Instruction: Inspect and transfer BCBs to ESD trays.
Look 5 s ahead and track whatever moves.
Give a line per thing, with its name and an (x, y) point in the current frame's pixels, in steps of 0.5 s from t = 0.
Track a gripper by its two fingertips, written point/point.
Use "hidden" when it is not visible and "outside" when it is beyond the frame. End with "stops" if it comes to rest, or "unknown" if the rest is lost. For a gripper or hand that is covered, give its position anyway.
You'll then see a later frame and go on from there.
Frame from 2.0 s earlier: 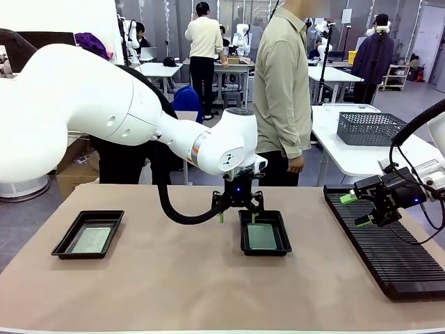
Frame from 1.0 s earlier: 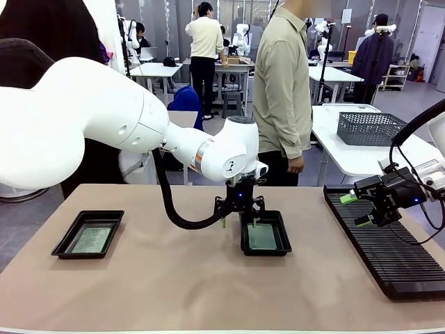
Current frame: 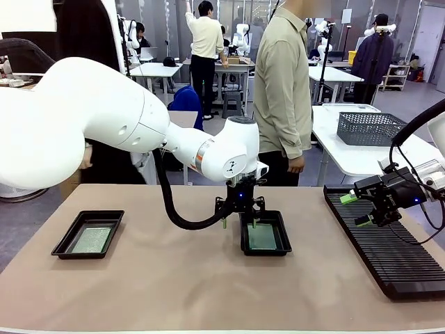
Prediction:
robot's left gripper: (253, 226)/(227, 226) (251, 227)/(229, 227) (248, 229)/(231, 228) (246, 229)/(233, 228) (243, 229)/(236, 229) (241, 228)/(240, 228) (241, 228)/(240, 228) (242, 228)/(241, 228) (242, 228)/(241, 228) (242, 228)/(241, 228) (241, 224)/(240, 224)

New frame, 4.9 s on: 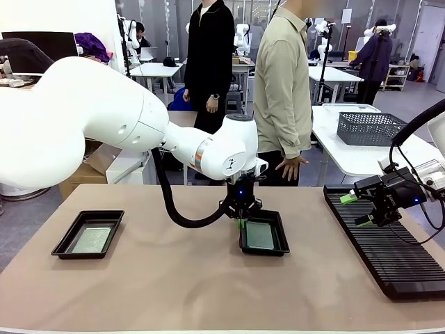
black tray with green circuit board: (263, 233) (250, 233) (232, 235) (210, 234) (188, 233) (165, 232) (159, 232) (153, 232) (149, 232) stops
robot's left gripper: (242, 226)/(241, 226) (230, 221)/(230, 221) (213, 225)/(212, 225) (194, 229)/(193, 229) (170, 226)/(169, 226) (149, 223)/(148, 223) (138, 223)/(137, 223) (134, 224)/(133, 225) (132, 225)/(131, 225) (131, 228)/(131, 228) (131, 230)/(130, 230)

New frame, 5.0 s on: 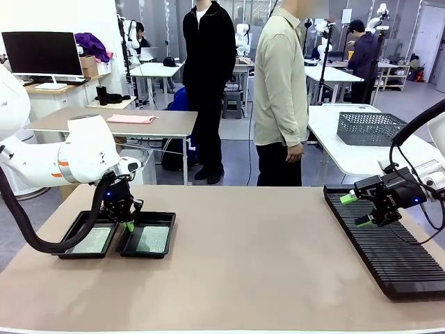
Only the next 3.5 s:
robot's left gripper: (131, 230)/(130, 230) (132, 230)/(130, 230) (135, 228)/(125, 229) (137, 226)/(123, 227) (140, 220)/(125, 221) (140, 208)/(116, 209) (142, 205)/(113, 206) (142, 204)/(112, 205)

